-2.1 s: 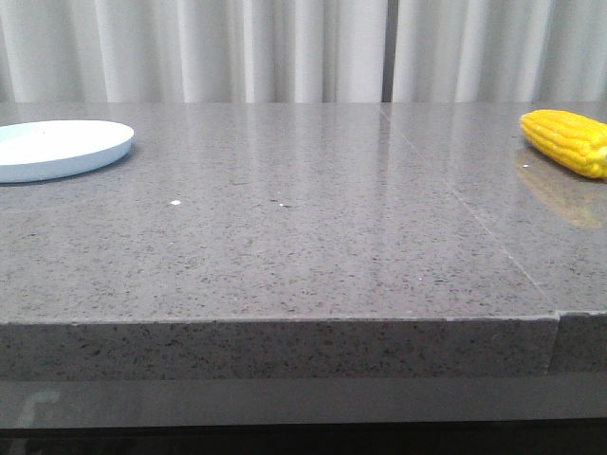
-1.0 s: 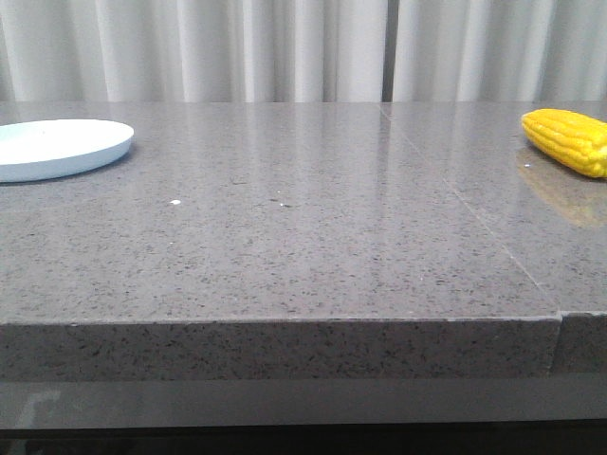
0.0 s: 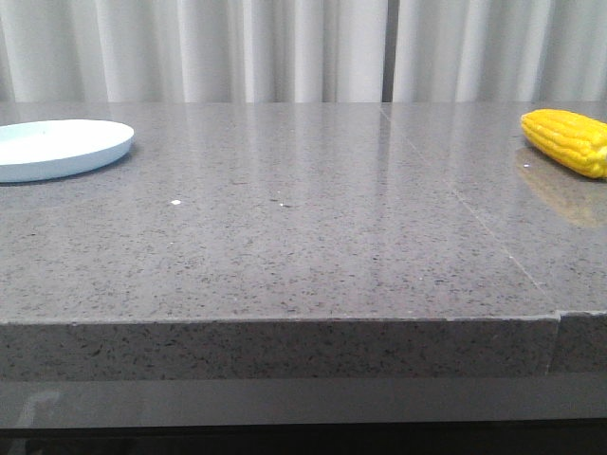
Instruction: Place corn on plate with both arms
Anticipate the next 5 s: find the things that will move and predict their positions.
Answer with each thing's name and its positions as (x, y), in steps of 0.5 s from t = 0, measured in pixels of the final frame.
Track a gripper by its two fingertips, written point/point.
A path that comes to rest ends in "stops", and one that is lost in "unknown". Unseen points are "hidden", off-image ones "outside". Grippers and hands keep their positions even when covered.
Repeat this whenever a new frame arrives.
light blue plate: (44, 151) (44, 151) (44, 151) (44, 151) (44, 151) (43, 151) (43, 149) (125, 131) (258, 113) (293, 136) (293, 154)
robot's left gripper: outside outside outside outside outside outside outside (2, 46)/(4, 46) (172, 67)/(174, 66) (212, 136)/(215, 135) (173, 70)/(210, 60)

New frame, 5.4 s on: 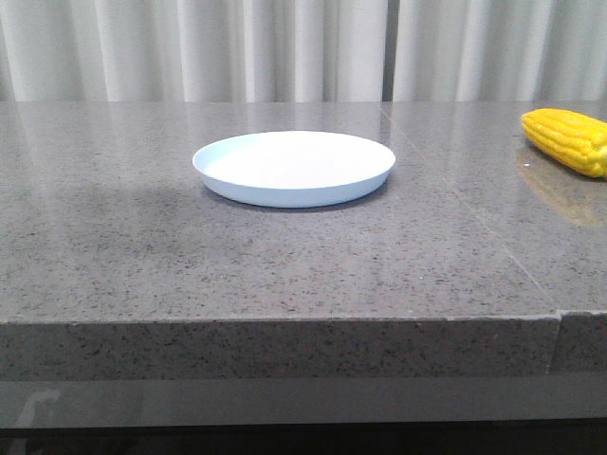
yellow corn cob: (573, 142) (573, 142) (573, 142) (574, 142) (531, 48) (342, 41) (312, 131) (303, 149) stops
robot's right gripper: outside outside (584, 79)/outside (545, 145)/(598, 146) (504, 52)/(548, 55) (313, 41)/(359, 50) (273, 147)/(329, 155) outside/(389, 6) outside outside outside

